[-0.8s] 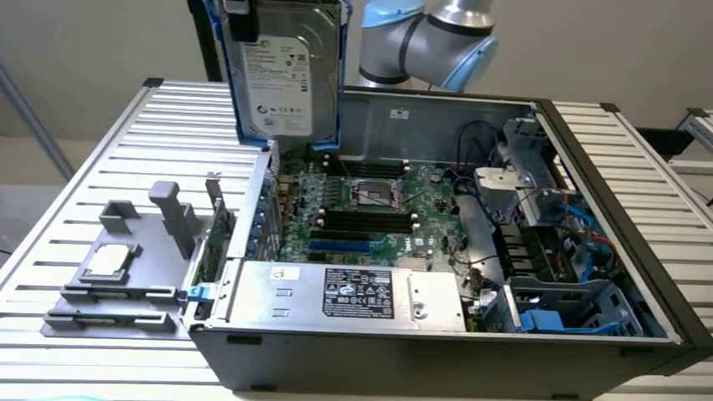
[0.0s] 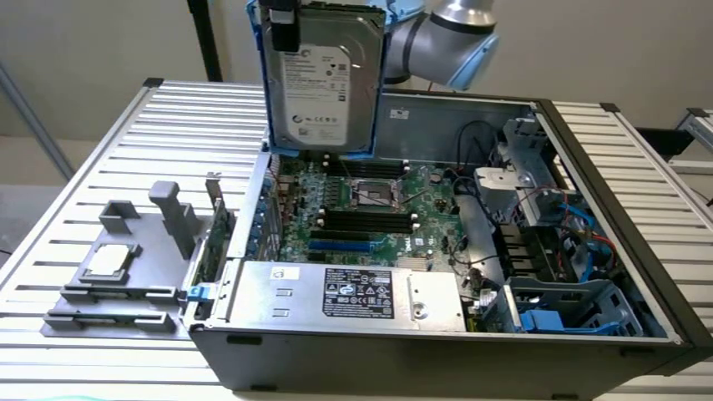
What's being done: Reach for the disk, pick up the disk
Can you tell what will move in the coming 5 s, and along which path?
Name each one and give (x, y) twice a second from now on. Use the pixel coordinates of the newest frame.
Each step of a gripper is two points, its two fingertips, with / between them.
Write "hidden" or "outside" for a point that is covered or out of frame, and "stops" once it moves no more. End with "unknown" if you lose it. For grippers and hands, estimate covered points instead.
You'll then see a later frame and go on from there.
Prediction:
hard disk in blue caddy: (324, 80) (350, 87) (376, 93) (401, 100) (428, 106) (458, 114) (489, 122) (514, 131) (537, 140) (558, 152) (579, 165)
black robot gripper: (286, 50)/(287, 42) (314, 57)/(315, 49) (343, 63)/(343, 55) (371, 70)/(370, 61) (399, 76)/(398, 67) (432, 84)/(429, 75) (465, 92)/(462, 83) (491, 102)/(487, 93) (515, 113)/(510, 104) (538, 126)/(533, 116) (562, 140)/(556, 130)

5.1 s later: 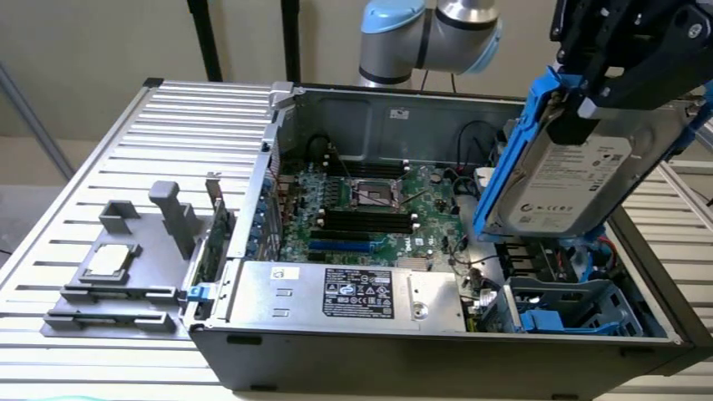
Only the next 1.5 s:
hard disk in blue caddy: (584, 168) (608, 183) (636, 195) (666, 205)
black robot gripper: (567, 143)/(561, 133) (595, 157)/(589, 147) (628, 168)/(621, 158) (665, 177)/(657, 167)

